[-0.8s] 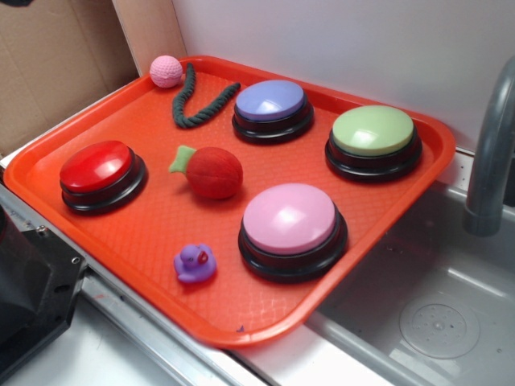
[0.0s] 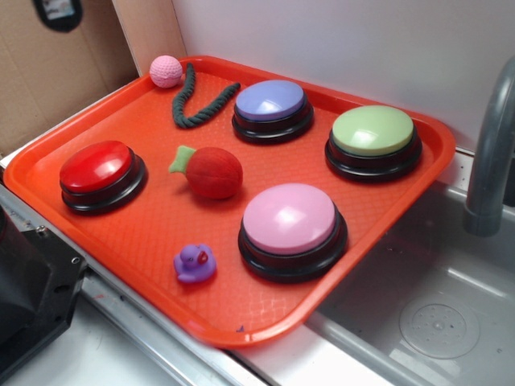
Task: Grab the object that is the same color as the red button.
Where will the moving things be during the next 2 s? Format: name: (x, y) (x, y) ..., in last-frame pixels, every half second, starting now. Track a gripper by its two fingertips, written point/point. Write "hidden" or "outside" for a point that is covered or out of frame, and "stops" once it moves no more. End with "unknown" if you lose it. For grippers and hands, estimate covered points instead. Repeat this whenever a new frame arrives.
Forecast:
red plush fruit with green leaf: (210, 172) (210, 172) (210, 172) (209, 171) (198, 162)
robot's right gripper: outside/(84, 27) (170, 31)/(147, 71) (208, 123)/(177, 164) (229, 150)/(207, 194) (223, 168)/(211, 200)

